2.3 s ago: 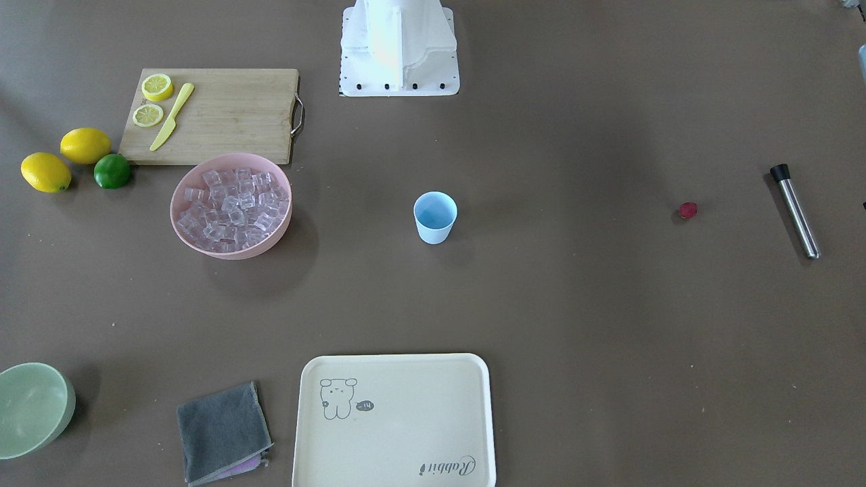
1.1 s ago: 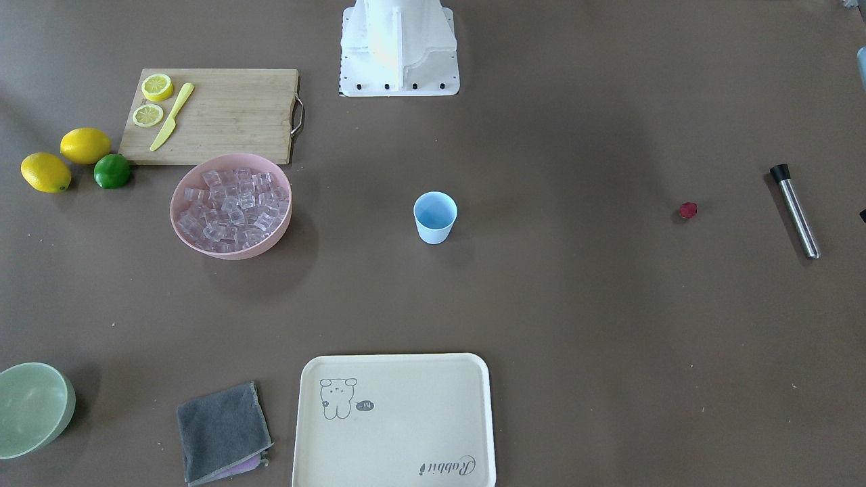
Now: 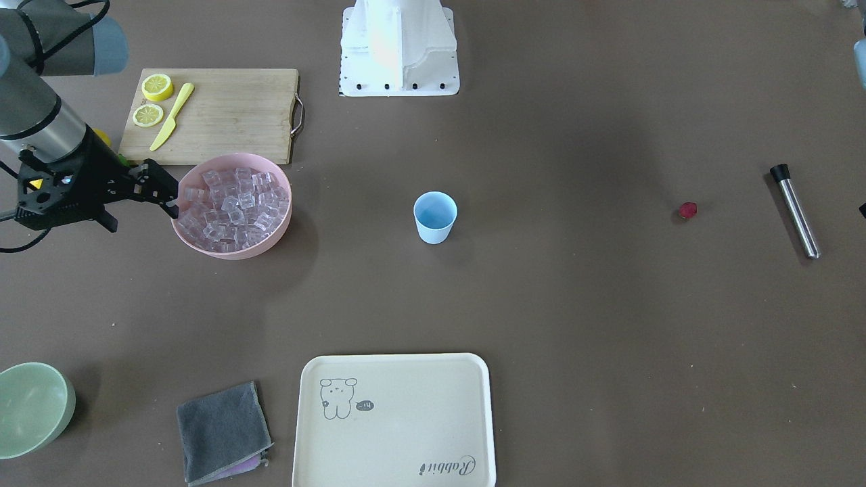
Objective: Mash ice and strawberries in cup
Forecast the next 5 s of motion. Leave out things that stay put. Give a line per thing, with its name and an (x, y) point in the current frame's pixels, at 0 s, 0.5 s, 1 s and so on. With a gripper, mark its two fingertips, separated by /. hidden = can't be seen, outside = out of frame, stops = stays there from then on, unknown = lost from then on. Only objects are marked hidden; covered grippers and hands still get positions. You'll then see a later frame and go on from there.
clear ice cube: (246, 199) (246, 199) (246, 199) (246, 199) (246, 199) (246, 199) (245, 200) (245, 200) (267, 202) (289, 204) (319, 205)
robot's left gripper: outside/(865, 215) outside/(865, 215) outside outside outside outside outside outside outside outside outside
robot's right gripper: (194, 212)/(136, 224) (257, 204)/(201, 217) (261, 197)/(210, 207) (254, 198)/(229, 201) (256, 194)/(231, 197) (261, 192)/(237, 195) (256, 195)/(236, 197) (251, 198)/(236, 200) (249, 198)/(235, 200) (277, 200)/(263, 203) (341, 200)/(326, 203)

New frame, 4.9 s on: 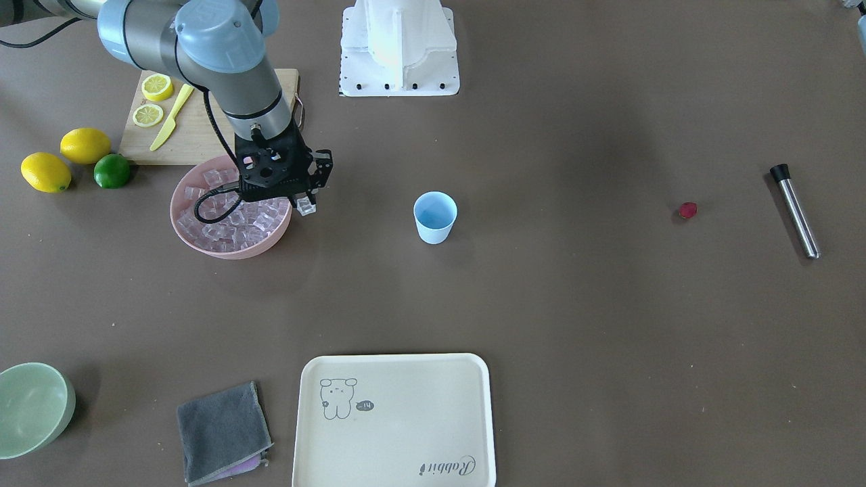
clear ice cube: (306, 206) (354, 204) (402, 203) (436, 204) (435, 213) (435, 222) stops
robot's right gripper: (320, 201)/(305, 204) (404, 194)/(389, 196) (444, 195)/(429, 196) (444, 205)/(430, 207) (454, 203)/(428, 207) (411, 194)/(363, 202) (320, 198)/(270, 202) (272, 197)/(222, 194) (263, 195)/(215, 190) (262, 195)/(214, 190) (265, 186)/(222, 182)

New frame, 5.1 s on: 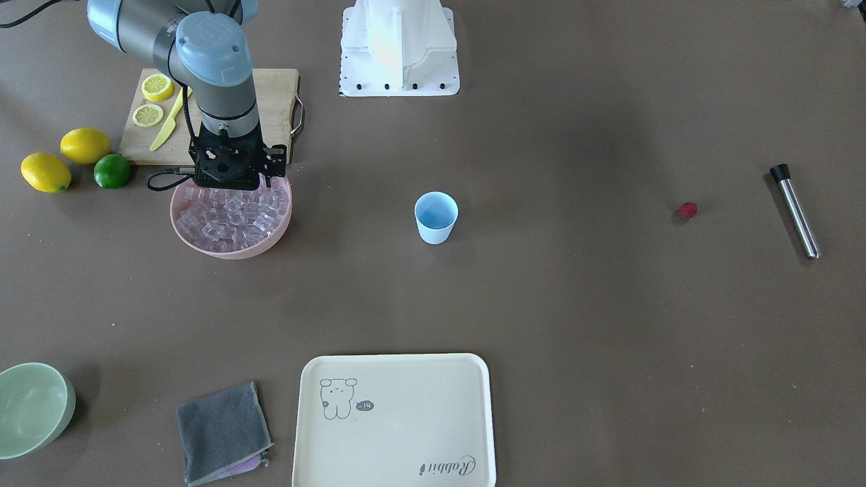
robot's right gripper: (267, 185)/(224, 180) (271, 182)/(233, 176) (270, 181)/(239, 176) (269, 181)/(242, 176) (265, 182)/(237, 178) (260, 184)/(233, 180) (262, 184)/(234, 180) (259, 185)/(232, 183) stops

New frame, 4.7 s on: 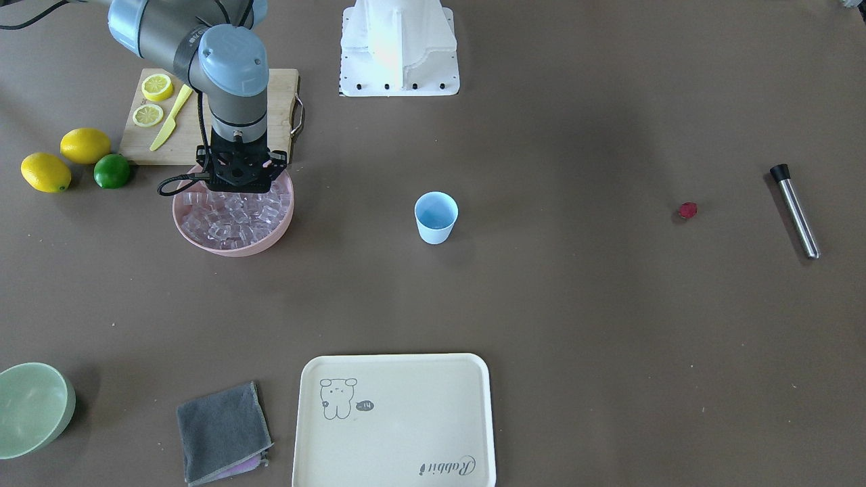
clear ice cube: hidden hidden hidden hidden hidden hidden hidden (342, 200) (369, 206) (405, 211) (438, 212)
robot's right gripper: (256, 188)/(233, 186) (251, 190)/(229, 188) (253, 188)/(231, 186) (250, 188)/(229, 186) (250, 187)/(230, 186) (246, 187)/(231, 186) (253, 190)/(237, 189) (325, 196)/(309, 195) (400, 216)/(384, 215) (444, 215)/(428, 214) (450, 219)/(433, 218)

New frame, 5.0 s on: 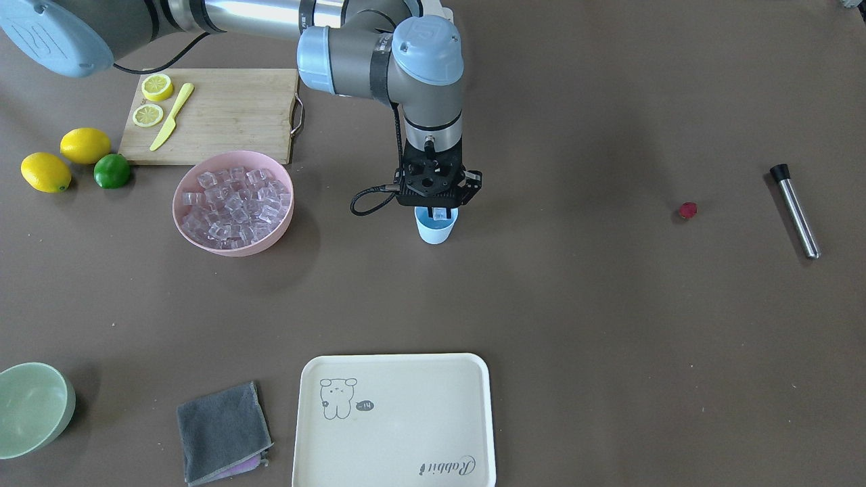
robot's right gripper: (450, 219)/(433, 218) (431, 213)/(389, 211) (319, 185)/(266, 185) (270, 190)/(220, 189) (275, 184)/(230, 183) (284, 177)/(245, 175) (283, 176)/(245, 175) (281, 178)/(246, 177) (270, 180)/(254, 179) (271, 179)/(259, 178) (277, 183)/(250, 182)

